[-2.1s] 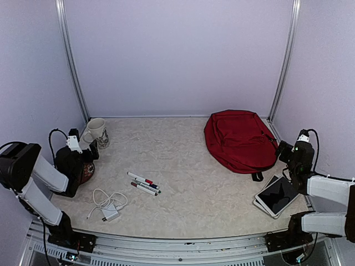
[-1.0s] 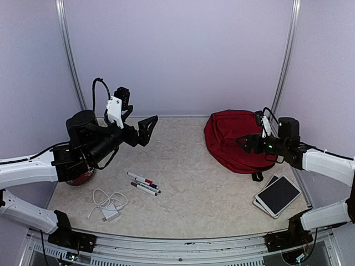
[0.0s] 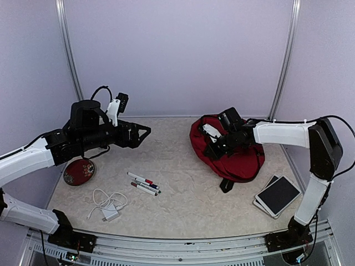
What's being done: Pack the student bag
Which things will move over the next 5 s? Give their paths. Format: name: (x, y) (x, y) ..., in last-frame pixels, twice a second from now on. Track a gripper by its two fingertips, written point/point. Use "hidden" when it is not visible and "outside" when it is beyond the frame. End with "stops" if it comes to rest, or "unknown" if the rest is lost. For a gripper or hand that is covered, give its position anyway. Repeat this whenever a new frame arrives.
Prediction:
red backpack: (227, 149) (193, 170) (187, 183) (184, 188) (186, 182) (191, 165) (191, 157) (186, 161) (183, 152) (177, 130) (180, 129)
white marker with dark blue cap: (147, 183) (147, 183) hidden hidden hidden (152, 184) (157, 185) (158, 190) (161, 189) (165, 178) (165, 178)
white pen with clear cap: (147, 186) (147, 186) (145, 188) (144, 189) (144, 188) (145, 187) (146, 190) (147, 197) stops
white marker with maroon cap: (144, 189) (144, 189) (143, 191) (141, 191) (141, 190) (144, 191) (148, 196) (147, 202) stops
robot's left gripper: (132, 126)/(150, 131) (119, 130)/(136, 133) (124, 139)/(141, 143) (131, 135)/(148, 140) (130, 134)/(147, 139) (134, 116)/(149, 125) (160, 109)/(169, 137) (179, 111)/(182, 141) (173, 119)/(173, 119) (165, 105)/(166, 105) (168, 103)/(168, 103)
robot's right gripper: (204, 154)/(204, 154) (177, 182)/(178, 180) (207, 165)/(220, 159) (220, 191)/(238, 190) (223, 182)/(223, 182) (226, 141)/(226, 141) (212, 136)/(212, 135) (211, 140)/(211, 140) (212, 116)/(221, 94) (200, 102)/(208, 98) (183, 104)/(194, 100)

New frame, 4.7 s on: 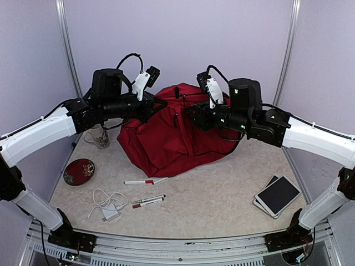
red backpack: (179, 129) (181, 129) (180, 130) (187, 134) (207, 131) (192, 148) (200, 161) (202, 163) (203, 158) (208, 150) (211, 146)
white marker with dark blue cap: (165, 178) (165, 178) (165, 178) (171, 182) (189, 187) hidden hidden hidden hidden hidden hidden
robot's left gripper: (166, 103)/(166, 103) (170, 103)/(171, 104) (164, 105)/(164, 106) (170, 116)/(171, 116) (183, 115)/(188, 129) (164, 99)/(173, 112) (181, 106)/(193, 119) (190, 121)/(192, 123) (184, 116)/(184, 116) (180, 117)/(180, 117) (165, 107)/(173, 127)
robot's right gripper: (184, 110)/(194, 106) (190, 96)/(192, 96) (227, 93)/(227, 93) (230, 94)/(230, 94) (225, 66)/(225, 66) (208, 102)/(208, 102) (205, 102)/(205, 102) (204, 104)/(204, 104) (234, 108)/(234, 108) (257, 102)/(257, 102) (233, 82)/(233, 82)

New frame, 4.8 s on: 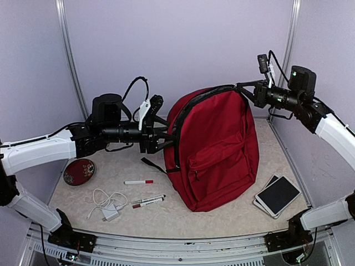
red backpack: (212, 146) (207, 147) (205, 148) (205, 150) (197, 146) (190, 142) (183, 138) (184, 138) (185, 136) (204, 122) (212, 137)
robot's left gripper: (173, 126)/(177, 139) (161, 65)/(175, 80) (186, 100)/(198, 116) (193, 112)/(193, 113) (172, 91)/(172, 91) (171, 92)/(171, 92) (169, 82)/(169, 82) (174, 81)/(174, 81) (173, 80)/(173, 80) (163, 82)/(163, 82) (187, 132)/(192, 132)
robot's right gripper: (239, 86)/(239, 86) (225, 83)/(225, 83) (223, 86)/(223, 86) (224, 90)/(224, 90) (254, 111)/(254, 111) (247, 126)/(247, 125) (246, 128)/(252, 127) (231, 169)/(236, 164) (218, 179)/(218, 179) (238, 78)/(238, 78) (211, 94)/(211, 94)

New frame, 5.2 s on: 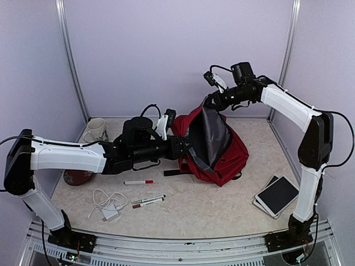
red backpack: (210, 146) (203, 156) (197, 165) (196, 167) (196, 173) (197, 176) (197, 178) (201, 164) (196, 167) (192, 169) (191, 169)
robot's left gripper: (189, 143)/(193, 144) (165, 139)/(172, 160) (162, 131)/(172, 143) (180, 111)/(186, 131) (195, 134)/(195, 134) (191, 141)/(191, 142) (187, 142)/(187, 142) (175, 139)/(175, 140) (167, 140)/(174, 147) (158, 140)/(167, 149) (149, 122)/(162, 127)
robot's right gripper: (204, 104)/(204, 104) (193, 120)/(193, 120) (190, 128)/(190, 128) (190, 131)/(190, 131) (191, 129)/(191, 129) (222, 144)/(234, 140) (217, 160)/(217, 160) (213, 120)/(213, 120) (212, 132)/(217, 132) (215, 127)/(225, 128) (251, 146)/(268, 153)

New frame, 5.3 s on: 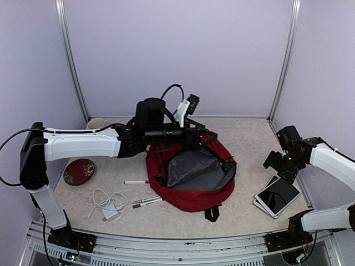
red backpack: (191, 169) (191, 169) (190, 169) (187, 167) (181, 163) (180, 163) (180, 163) (180, 163) (180, 163) stops
white tablet with colourful wallpaper: (278, 196) (278, 196) (274, 193) (260, 187) (245, 187) (245, 187) (244, 187) (244, 187) (242, 186) (236, 185) (236, 187)
white tablet with black screen: (275, 198) (275, 198) (271, 196) (259, 190) (245, 190) stops
white pen with clear cap: (148, 199) (148, 199) (147, 199) (145, 198) (142, 191) (141, 190) (141, 190) (141, 190) (140, 189) stops
white marker with maroon cap: (148, 203) (148, 203) (148, 203) (146, 203) (140, 202) stops
robot's left gripper: (204, 129)/(216, 137) (249, 192)/(259, 197) (248, 193)/(258, 196) (237, 190)/(246, 192) (222, 189)/(230, 190) (221, 187)/(228, 188) (223, 185)/(228, 186) (227, 187)/(234, 189) (228, 188)/(234, 190) (225, 183)/(232, 185) (226, 186)/(232, 187)
robot's right gripper: (267, 166)/(283, 178) (284, 183)/(298, 200) (278, 178)/(291, 194) (260, 171)/(270, 182) (255, 175)/(265, 182) (254, 181)/(260, 185) (249, 178)/(257, 182) (253, 176)/(263, 181) (250, 180)/(256, 183) (247, 180)/(251, 184) (245, 182)/(250, 186)

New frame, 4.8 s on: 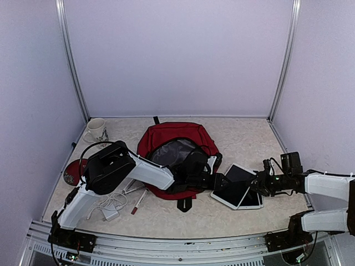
white tablet with colourful wallpaper: (234, 186) (237, 188) (238, 189) (237, 190) (229, 188) (226, 168) (229, 158) (231, 151) (230, 152) (231, 156) (231, 157)
robot's left gripper: (225, 183)/(231, 184) (228, 191)/(231, 191) (231, 193)/(232, 192) (229, 195)/(230, 195) (218, 198)/(219, 198) (217, 171)/(217, 171) (219, 157)/(219, 157) (221, 158)/(221, 159) (218, 150)/(221, 153) (185, 136)/(201, 140) (162, 148)/(178, 154)
robot's right gripper: (246, 183)/(250, 187) (245, 181)/(250, 185) (244, 179)/(249, 183) (255, 145)/(262, 145) (246, 148)/(249, 146) (249, 149)/(252, 148) (242, 152)/(241, 149) (241, 152)/(240, 151) (240, 152)/(240, 152) (239, 155)/(239, 155) (242, 158)/(241, 158)

